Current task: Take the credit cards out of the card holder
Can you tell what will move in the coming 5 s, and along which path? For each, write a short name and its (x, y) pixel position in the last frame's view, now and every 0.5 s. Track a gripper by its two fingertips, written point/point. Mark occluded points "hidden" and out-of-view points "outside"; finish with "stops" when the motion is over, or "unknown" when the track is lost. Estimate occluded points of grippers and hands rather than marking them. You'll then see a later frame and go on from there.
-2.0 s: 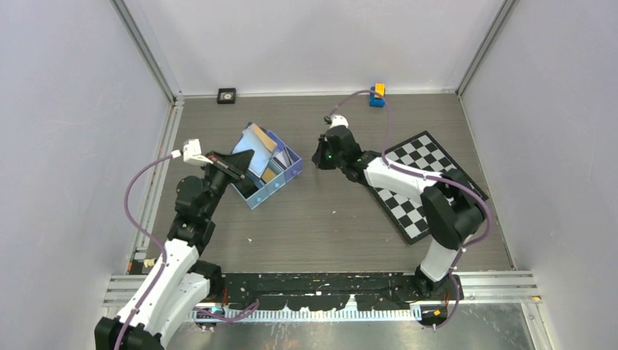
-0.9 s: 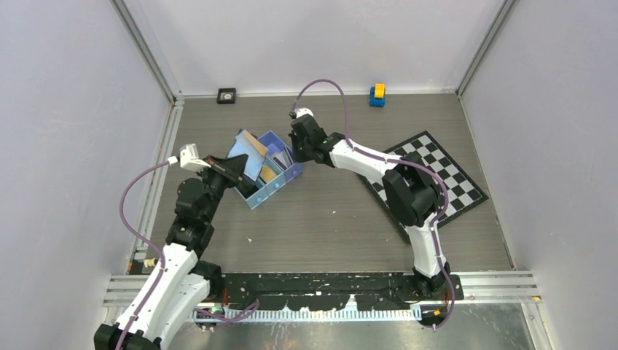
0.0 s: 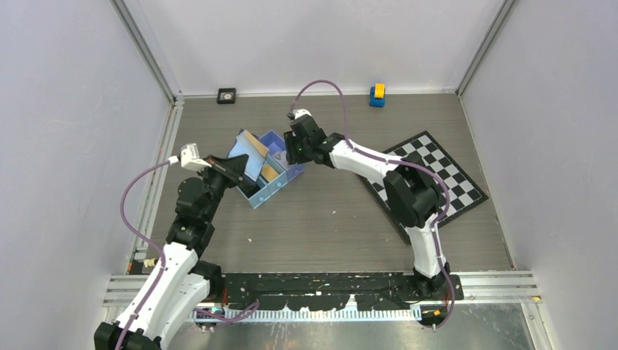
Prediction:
blue card holder: (247, 155) (281, 159) (293, 154) (304, 152) (302, 164) (298, 172) (303, 170) (308, 168) (312, 161) stops
orange credit card: (255, 143) (292, 150) (307, 147) (319, 145) (316, 155) (310, 163) (315, 161) (321, 160) (325, 154) stops
robot's left gripper: (244, 155)/(245, 155) (274, 156)/(275, 156) (289, 150)/(289, 150) (296, 149)/(296, 149) (297, 155)/(301, 151) (305, 157)/(308, 156) stops
robot's right gripper: (288, 159)/(298, 156) (307, 164)/(326, 162) (323, 155)/(331, 161) (323, 151)/(325, 153) (320, 164)/(320, 164) (315, 171)/(315, 171) (323, 167)/(323, 167) (327, 165)/(328, 165) (336, 156)/(336, 156) (330, 158)/(330, 158) (325, 159)/(333, 161)

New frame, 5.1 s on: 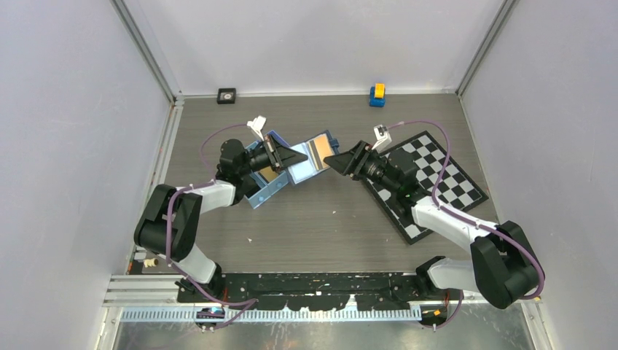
robot's left gripper: (307, 157)/(307, 156) (309, 159)/(310, 159) (307, 160)/(308, 160) (281, 157)/(289, 155) (309, 165)/(311, 164) (313, 162)/(314, 161) (312, 164)/(314, 162) (312, 160)/(312, 159) (312, 159)/(312, 157) (312, 161)/(313, 160) (309, 156)/(309, 154)
robot's right gripper: (325, 159)/(333, 161) (325, 155)/(331, 157) (327, 159)/(328, 159) (335, 156)/(335, 156) (330, 158)/(330, 158) (325, 156)/(325, 156) (324, 158)/(325, 159) (325, 156)/(325, 156) (322, 154)/(323, 154) (322, 157)/(323, 157) (318, 153)/(319, 153)

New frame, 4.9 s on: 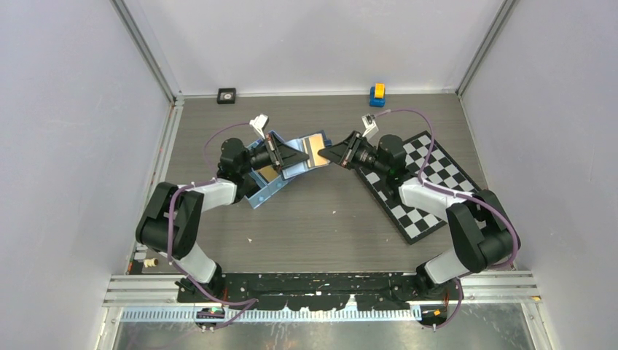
blue card holder: (303, 155) (303, 154) (305, 158) (305, 159) (304, 159) (307, 158) (311, 156) (313, 156) (316, 156) (321, 156) (334, 155)
orange credit card: (316, 151) (315, 149) (315, 154) (315, 154) (315, 155) (314, 154) (312, 154) (313, 154) (312, 155) (312, 156) (302, 154)
robot's right gripper: (319, 153)/(319, 154) (316, 152)/(318, 153) (324, 155)/(326, 157) (324, 156)/(326, 158) (324, 158)/(324, 158) (329, 157)/(329, 157) (334, 154)/(334, 154) (330, 151)/(332, 155) (328, 155)/(329, 156) (334, 155)/(335, 155) (348, 155)/(349, 155)

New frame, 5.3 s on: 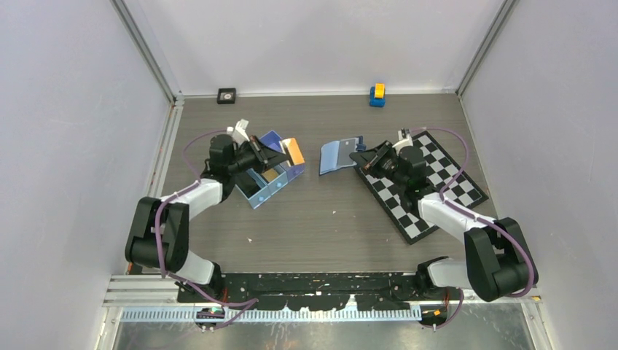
blue card holder: (341, 156) (342, 156) (342, 156) (340, 155) (329, 150) (319, 147) (313, 151) (307, 157) stops
orange credit card: (293, 152) (267, 158) (266, 162) (266, 167) (268, 172) (269, 174) (269, 174) hidden hidden hidden (269, 174)
robot's left gripper: (287, 157)/(288, 157) (264, 163)/(264, 163) (260, 168)/(260, 167) (261, 168)/(265, 161) (266, 159)/(276, 151) (291, 158)/(297, 154) (300, 157)/(300, 157) stops
robot's right gripper: (352, 155)/(352, 156) (354, 156)/(354, 156) (354, 156)/(354, 156) (353, 156)/(354, 156) (342, 151)/(342, 151) (337, 147)/(337, 147) (325, 154)/(325, 154) (317, 162)/(323, 164) (323, 163)/(325, 163) stops

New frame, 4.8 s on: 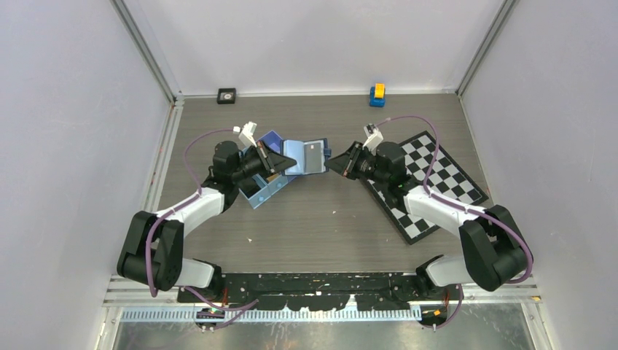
blue card holder: (305, 157) (312, 157) (317, 158) (319, 160) (322, 161) (321, 161) (320, 161) (319, 161) stops
robot's left gripper: (295, 162)/(296, 161) (303, 161)/(303, 161) (310, 163)/(311, 163) (312, 163)/(313, 163) (313, 166)/(313, 166) (312, 165)/(313, 165) (312, 164)/(312, 164) (313, 166)/(313, 166) (314, 168)/(314, 167) stops
robot's right gripper: (325, 163)/(326, 164) (317, 167)/(325, 169) (315, 167)/(323, 169) (319, 165)/(329, 167) (336, 157)/(341, 159) (332, 158)/(335, 158) (331, 158)/(331, 158) (332, 159)/(332, 159) (331, 160)/(331, 160) (325, 157)/(326, 157) (321, 157)/(321, 157)

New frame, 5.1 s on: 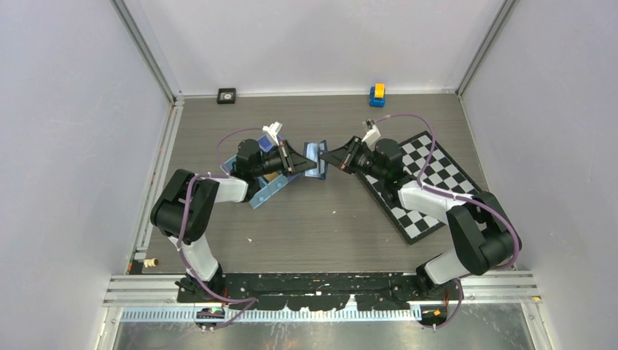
robot's left gripper: (318, 165)/(318, 164) (317, 168)/(317, 168) (316, 169)/(316, 169) (313, 168)/(314, 168) (312, 167)/(316, 166) (311, 167)/(319, 165) (314, 174)/(321, 173) (309, 166)/(310, 165) (305, 165)/(306, 164) (306, 165)/(307, 164) (315, 162)/(315, 162)
robot's right gripper: (321, 157)/(322, 157) (322, 161)/(325, 162) (317, 164)/(322, 166) (319, 166)/(323, 167) (326, 169)/(328, 170) (325, 171)/(327, 171) (323, 175)/(325, 175) (327, 168)/(332, 169) (342, 154)/(350, 155) (324, 168)/(329, 168) (329, 156)/(332, 158)

